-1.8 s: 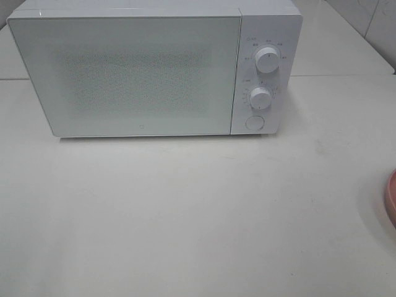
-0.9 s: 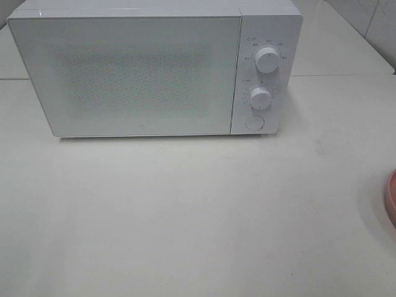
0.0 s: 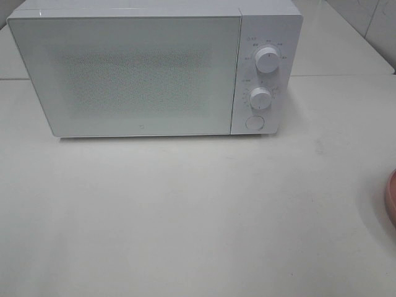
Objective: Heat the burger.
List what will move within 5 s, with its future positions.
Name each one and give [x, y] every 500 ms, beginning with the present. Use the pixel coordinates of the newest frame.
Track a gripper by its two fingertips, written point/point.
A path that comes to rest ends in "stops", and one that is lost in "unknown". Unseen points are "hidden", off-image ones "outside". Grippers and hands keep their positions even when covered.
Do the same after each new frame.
black robot gripper: outside outside [373, 59]/[377, 61] [344, 90]/[348, 91] [300, 115]/[304, 116] [265, 130]/[270, 130] [273, 127]/[276, 129] [280, 126]/[282, 130] [284, 132]/[285, 136] [275, 137]/[276, 142] [266, 130]/[266, 133]

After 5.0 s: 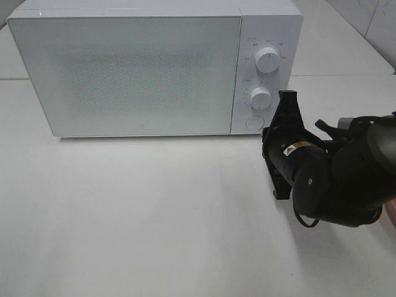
white microwave door: [132, 77] [132, 77] [132, 77] [132, 77] [132, 77] [131, 80] [124, 98] [87, 123] [43, 150] [41, 151] [38, 152]
black robot gripper: [266, 130]/[267, 134] [263, 127]/[263, 131] [259, 124]/[260, 128] [257, 122]/[257, 126] [255, 121]/[256, 125] [254, 121]/[254, 124] [253, 121]/[253, 124] [253, 121]/[253, 125] [254, 121]/[254, 125] [253, 124]/[253, 128] [250, 129]/[252, 133]

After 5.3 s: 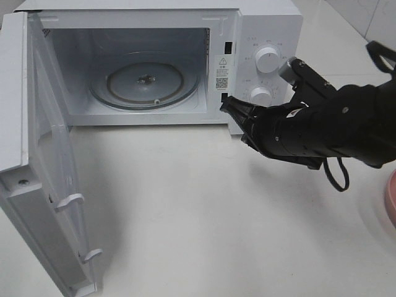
black robot gripper: [244, 136]/[247, 139] [286, 177]/[291, 178] [336, 184]/[342, 184] [361, 194]/[382, 192] [384, 189]/[395, 189] [383, 193]/[395, 191] [367, 212]/[395, 206] [360, 222]/[395, 214] [372, 223]/[395, 216] [387, 222]/[394, 218] [392, 222]/[395, 219]

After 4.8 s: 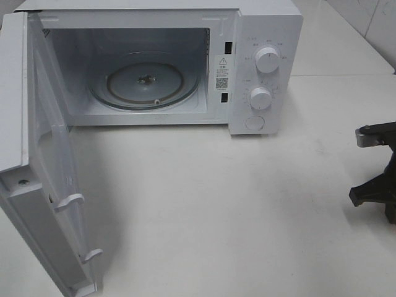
pink plate: hidden hidden hidden hidden hidden [393, 184] [379, 188] [364, 193] [331, 194] [290, 195] [261, 197]
burger: hidden hidden hidden hidden hidden hidden hidden [369, 172] [328, 168] [279, 162] [247, 163]
black robot gripper: [390, 222]/[395, 218] [394, 223]/[395, 219] [395, 223]/[395, 219] [395, 223]/[395, 219] [395, 224]/[395, 221] [390, 228]/[393, 223] [373, 236]/[376, 230] [357, 244]/[359, 237] [335, 247]/[338, 239] [310, 249]/[312, 240] [288, 249]/[290, 240]

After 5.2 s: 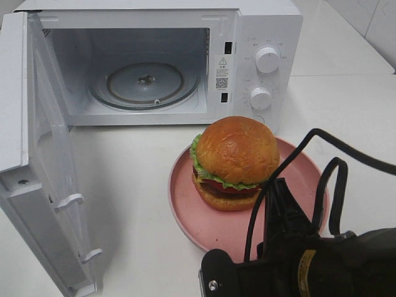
pink plate: [249, 198] [231, 183] [219, 170] [213, 159] [203, 156] [196, 144] [188, 130] [170, 120] [156, 108] [149, 99] [146, 88]
burger: [235, 163] [215, 152] [201, 142] [193, 132] [187, 128] [182, 115] [175, 102] [160, 95] [148, 84] [142, 76] [139, 64]
black robot gripper: [280, 249]/[282, 240] [266, 229]/[268, 221] [256, 210]/[258, 202] [251, 192]/[253, 184] [245, 184]/[248, 176] [235, 170]/[238, 162] [222, 153]/[224, 146] [200, 140]/[203, 133] [183, 126]/[185, 120] [171, 115]/[173, 109] [162, 105]/[164, 99]

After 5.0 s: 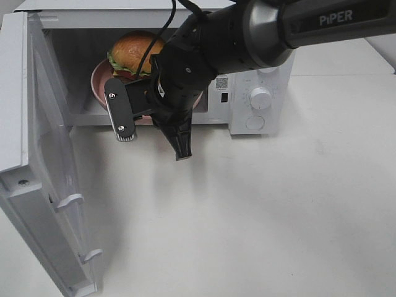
pink plate: [146, 88] [133, 74] [137, 77] [140, 79] [137, 82] stops
burger: [139, 64] [126, 53] [130, 55] [132, 58] [129, 62] stops
black robot gripper: [162, 105]/[164, 99] [147, 92]/[149, 86] [149, 94]/[151, 89] [150, 98]/[152, 91] [148, 104]/[149, 87] [145, 115]/[145, 74] [151, 125]/[150, 68] [166, 133]/[166, 66] [205, 146]/[211, 74] [254, 163]/[269, 88] [293, 177]/[316, 99]

